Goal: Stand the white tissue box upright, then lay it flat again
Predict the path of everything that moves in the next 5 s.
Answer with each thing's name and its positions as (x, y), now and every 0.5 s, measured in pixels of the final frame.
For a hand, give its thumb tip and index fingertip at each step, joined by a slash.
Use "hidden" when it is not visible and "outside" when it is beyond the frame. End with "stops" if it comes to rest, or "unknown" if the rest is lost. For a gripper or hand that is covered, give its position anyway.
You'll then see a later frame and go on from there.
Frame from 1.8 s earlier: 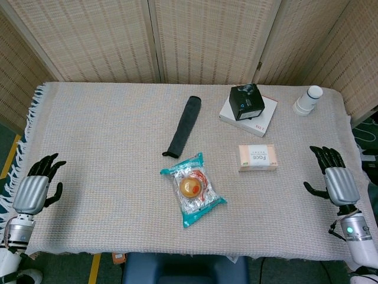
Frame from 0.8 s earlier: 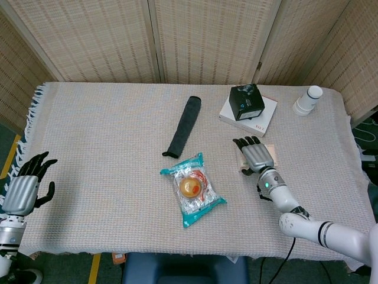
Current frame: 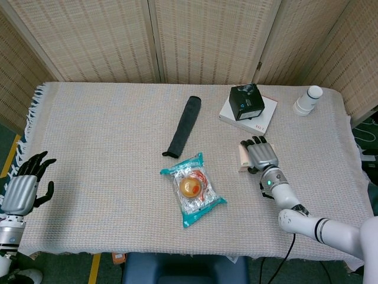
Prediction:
white and peach tissue box: (258, 158) (256, 157) (248, 151) (244, 149) (240, 160) (246, 163) (251, 166) stops
right robot hand: (248, 169)/(241, 143) (247, 167)/(241, 144) (242, 160)/(241, 136) (245, 154)/(251, 129) (241, 165)/(243, 141) (248, 168)/(250, 143) (256, 172)/(258, 148) (255, 176)/(254, 146) (258, 180)/(254, 144) (260, 183)/(253, 142) (257, 181)/(244, 142)

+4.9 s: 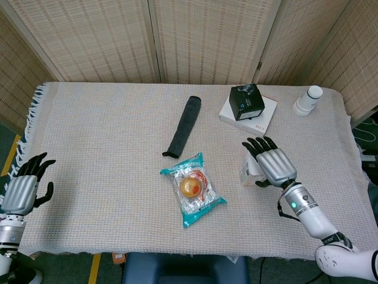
white and peach tissue box: (253, 167) (253, 167) (253, 167) (253, 167) (253, 167) (253, 166) (247, 156) (244, 155) (240, 159) (248, 163) (251, 163)
right robot hand: (256, 182)/(242, 143) (260, 178)/(251, 138) (260, 179)/(250, 140) (261, 179)/(252, 143) (259, 179)/(251, 147) (259, 175)/(255, 148) (256, 167)/(260, 139) (255, 165)/(261, 140) (252, 170)/(255, 146) (258, 175)/(259, 149) (262, 176)/(264, 142)

